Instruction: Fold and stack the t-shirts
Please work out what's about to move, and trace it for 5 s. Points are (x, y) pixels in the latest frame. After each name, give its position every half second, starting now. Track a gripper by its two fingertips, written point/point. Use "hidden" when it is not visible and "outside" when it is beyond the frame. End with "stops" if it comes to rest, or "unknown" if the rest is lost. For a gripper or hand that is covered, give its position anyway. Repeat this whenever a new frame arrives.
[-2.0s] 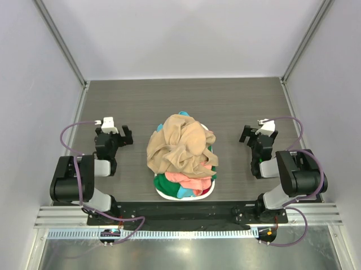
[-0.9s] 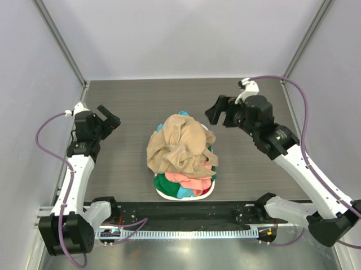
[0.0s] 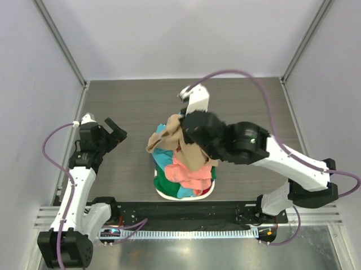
tan t-shirt: (184, 141) (268, 135) (272, 151) (252, 163) (249, 166) (248, 167) (248, 167) (248, 167) (225, 149) (183, 121) (188, 137)
white laundry basket of colorful clothes: (184, 159) (184, 159) (178, 152) (146, 119) (124, 99) (118, 94) (116, 93) (104, 93) (91, 94) stops
robot's left gripper: (111, 144)/(126, 132) (140, 151)/(155, 146) (159, 156)/(160, 156) (120, 121)/(122, 120) (84, 100)/(100, 96) (69, 81)/(87, 71) (151, 90)/(168, 88) (133, 109)/(150, 105) (121, 107)/(139, 100) (104, 127)/(124, 120) (108, 150)/(127, 142)
robot's right gripper: (184, 123)/(184, 123) (320, 93)/(320, 93) (287, 112)/(288, 112) (222, 134)/(222, 134) (216, 141)/(217, 141) (210, 142)/(210, 142) (212, 144)/(212, 144) (216, 145)/(217, 145) (195, 126)/(196, 126) (205, 59)/(205, 59) (250, 139)/(273, 143)

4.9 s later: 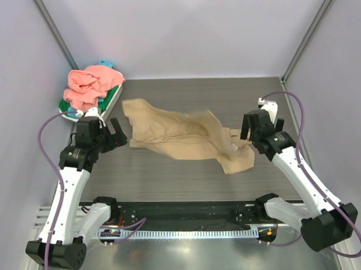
tan t-shirt: (188, 136) (186, 139) (186, 140) (186, 140) (186, 140) (187, 140) (187, 140) (187, 140) (185, 139) (188, 137) (200, 135)
robot's left gripper: (106, 144)/(126, 137) (115, 150)/(133, 141) (119, 149)/(136, 140) (120, 151)/(138, 142) (120, 150)/(137, 142) (123, 125)/(137, 118) (123, 120)/(133, 113) (128, 114)/(130, 113) (126, 109)/(127, 109) (123, 105)/(123, 105) (93, 102)/(93, 102)
robot's right gripper: (248, 133)/(271, 136) (226, 130)/(245, 134) (212, 148)/(230, 149) (214, 148)/(229, 148) (222, 148)/(223, 148) (232, 130)/(233, 130) (231, 133)/(231, 133) (228, 136)/(229, 136) (229, 135)/(229, 135) (239, 120)/(239, 120) (298, 116)/(299, 116)

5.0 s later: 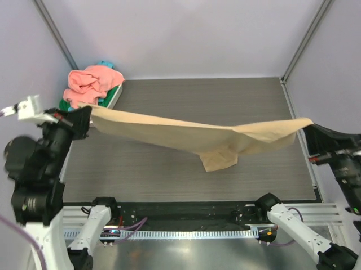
tan t-shirt: (201, 135) (195, 151) (189, 150) (193, 133) (195, 125) (195, 125) (196, 127) stops
robot's left gripper: (90, 104)/(90, 104) (70, 108)/(70, 108) (121, 110)/(137, 101) (122, 131)/(138, 120) (126, 139)/(140, 129) (135, 126)/(135, 126) (140, 147)/(140, 147) (137, 162)/(147, 154) (122, 167)/(134, 153) (120, 171)/(129, 159) (123, 165)/(126, 161)
robot's right gripper: (303, 118)/(304, 118) outside (235, 89)/(254, 87) (232, 98)/(253, 100) (223, 109)/(240, 113) (230, 97)/(245, 104) (231, 85)/(245, 92) (231, 82)/(243, 90) (211, 117)/(229, 121) (205, 186)/(224, 188) (202, 184)/(219, 187)

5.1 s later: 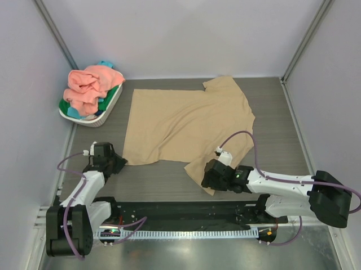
tan t-shirt: (195, 129) (194, 129) (193, 130) (192, 130) (191, 122) (191, 119) stops
robot's left gripper: (124, 164)/(126, 161) (125, 163)/(125, 163) (120, 161)/(120, 161) (120, 160)/(120, 160) (120, 139)/(120, 139) (124, 130)/(124, 130) (128, 123)/(128, 122) (123, 121)/(132, 114) (124, 149)/(133, 141) (127, 145)/(134, 137) (130, 136)/(130, 136)
robot's right gripper: (203, 184)/(214, 186) (215, 187)/(215, 187) (231, 182)/(231, 182) (240, 172)/(240, 172) (240, 137)/(240, 137) (240, 124)/(240, 125) (244, 119)/(244, 119) (236, 104)/(254, 110) (241, 140)/(255, 150) (244, 145)/(252, 153) (249, 148)/(249, 148)

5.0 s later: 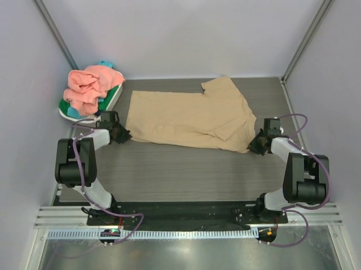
tan t-shirt: (192, 117) (193, 127) (193, 134) (193, 137) stops
robot's left gripper: (130, 136)/(130, 136) (123, 133)/(123, 133) (124, 158)/(124, 157) (116, 152)/(124, 142) (119, 136)/(127, 130) (125, 140)/(133, 135) (121, 136)/(130, 130) (126, 114)/(131, 110) (127, 113)/(134, 110) (131, 111)/(132, 110) (132, 113)/(132, 113)
robot's right gripper: (249, 148)/(249, 149) (259, 136)/(259, 137) (260, 154)/(263, 159) (253, 125)/(265, 137) (221, 82)/(235, 85) (210, 88)/(223, 89) (212, 91)/(214, 91) (212, 94)/(212, 94) (215, 83)/(215, 83) (214, 91)/(214, 91) (219, 95)/(219, 95)

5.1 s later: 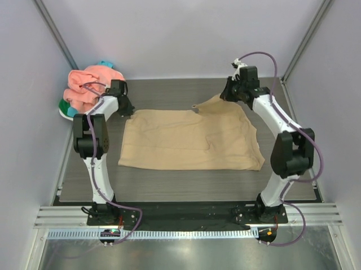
tan t-shirt: (193, 138) (191, 143) (191, 146) (191, 148) (191, 148) (191, 148) (190, 138) (200, 141) (203, 142) (205, 140) (205, 139)
robot's left gripper: (132, 114)/(132, 114) (130, 120)/(130, 120) (125, 117)/(125, 116) (120, 123)/(124, 121) (108, 120)/(120, 113) (140, 135)/(151, 132) (153, 146)/(163, 142) (195, 184)/(204, 181) (177, 187)/(189, 184) (159, 185)/(171, 182) (164, 187)/(175, 186)
robot's right gripper: (221, 97)/(221, 97) (234, 124)/(234, 124) (245, 129)/(245, 129) (252, 139)/(253, 140) (241, 138)/(255, 148) (226, 148)/(240, 156) (213, 113)/(227, 119) (189, 93)/(202, 96) (192, 90)/(205, 95) (198, 87)/(211, 93) (212, 99)/(228, 103)

